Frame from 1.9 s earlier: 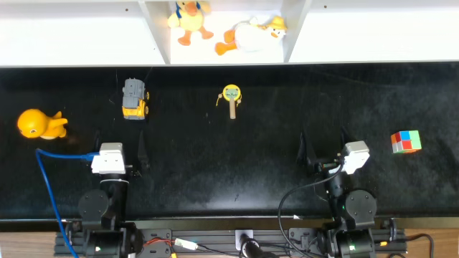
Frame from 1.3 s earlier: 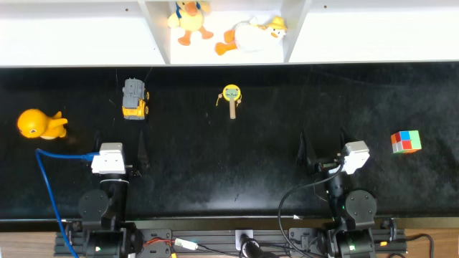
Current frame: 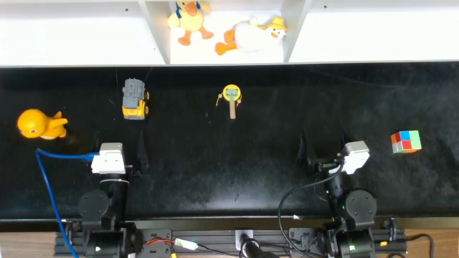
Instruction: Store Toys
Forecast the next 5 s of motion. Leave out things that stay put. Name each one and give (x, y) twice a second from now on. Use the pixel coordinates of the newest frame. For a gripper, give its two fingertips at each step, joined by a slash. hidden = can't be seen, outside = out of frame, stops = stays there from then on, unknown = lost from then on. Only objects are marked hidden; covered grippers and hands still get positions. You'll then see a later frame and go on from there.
orange dinosaur toy: (42, 125) (42, 125) (42, 125) (42, 125) (42, 125) (42, 125) (42, 125) (42, 125) (42, 124) (39, 118) (41, 83)
robot's left gripper: (100, 133)/(140, 132) (101, 135)/(141, 135) (22, 127)/(76, 112) outside/(5, 98) outside/(21, 98) outside/(31, 115) (3, 136)/(42, 127) (12, 129)/(49, 126) (28, 128)/(44, 126) (32, 122)/(35, 121) (33, 87)/(36, 87)

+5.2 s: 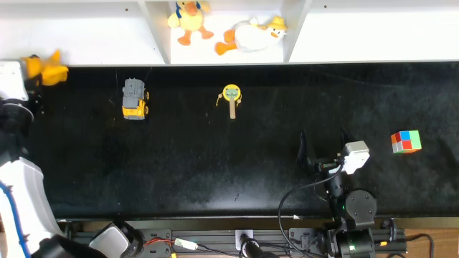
orange dinosaur toy: (42, 70) (34, 54) (42, 37) (44, 38) (45, 37) (47, 35) (45, 35) (48, 31) stops
robot's left gripper: (33, 76)/(36, 76) (27, 58)/(30, 58) (33, 40)/(36, 40) (36, 41)/(38, 41) (36, 39)/(39, 38) (38, 38)/(40, 38) (35, 38)/(38, 37) (41, 33)/(46, 32) (29, 37)/(59, 32) (26, 39)/(64, 33) (27, 64)/(67, 56)

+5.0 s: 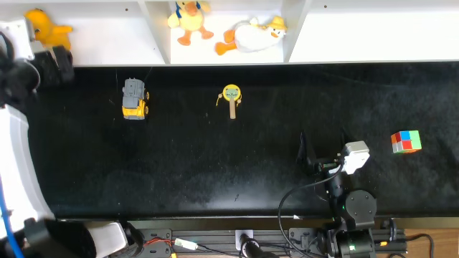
gray and yellow toy truck: (135, 100) (135, 100) (135, 100) (135, 100) (135, 100) (132, 96) (125, 81) (121, 60) (118, 43) stops
robot's left gripper: (27, 64)/(67, 56) (97, 98)/(134, 94) (115, 109)/(150, 106) (117, 107)/(150, 103) (124, 107)/(145, 104) (124, 110)/(143, 107) (104, 81)/(126, 77) (106, 56)/(128, 53) (106, 49)/(127, 47) (99, 54)/(135, 51) (86, 103)/(130, 100)

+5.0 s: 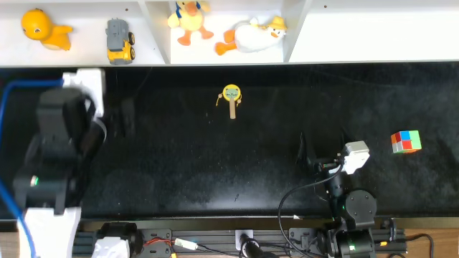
robot's left gripper: (86, 103)/(130, 100) (86, 134)/(131, 131) (69, 132)/(113, 124) (82, 135)/(120, 126) (84, 139)/(120, 129) stops
robot's right gripper: (303, 132)/(340, 127) (303, 132)/(340, 127) (303, 132)/(340, 127) (303, 132)/(340, 127) (303, 132)/(340, 127) (303, 132)/(340, 127) (303, 132)/(340, 127) (303, 132)/(340, 127) (295, 134)/(328, 125) (281, 101)/(320, 90) (236, 115)/(272, 102)

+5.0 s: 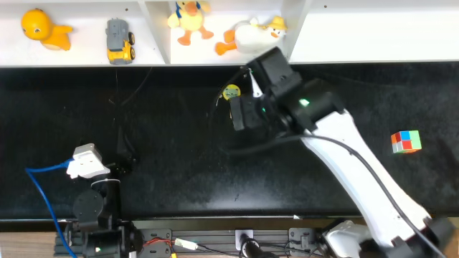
yellow rattle drum: (232, 99) (232, 99) (232, 99) (231, 99) (230, 99) (229, 99) (240, 105) hidden hidden (354, 63) (339, 40)
robot's right gripper: (236, 115)/(272, 102) (228, 117)/(259, 109) (219, 121)/(249, 116) (218, 117)/(241, 114) (225, 117)/(238, 115) (231, 119)/(235, 119) (245, 130)/(249, 129) (296, 142)/(301, 143) (343, 130)/(349, 131) (347, 81)/(352, 81) (334, 58)/(339, 57)

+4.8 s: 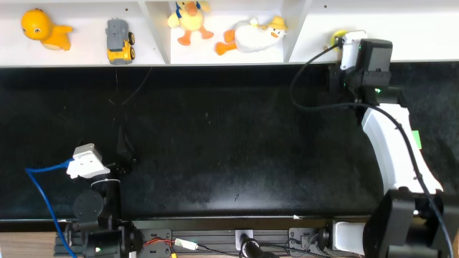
yellow rattle drum: (341, 47) (337, 34) (337, 37) (334, 37) (326, 31) (325, 29) (324, 32) stops
robot's right gripper: (337, 67)/(341, 66) (331, 54)/(335, 53) (327, 60)/(331, 60) (326, 58)/(331, 58) (318, 51)/(322, 51) (317, 48)/(321, 48) (303, 50)/(337, 50) (347, 78)/(381, 98) (457, 133)/outside (431, 129)/(445, 166) (419, 124)/(431, 160)

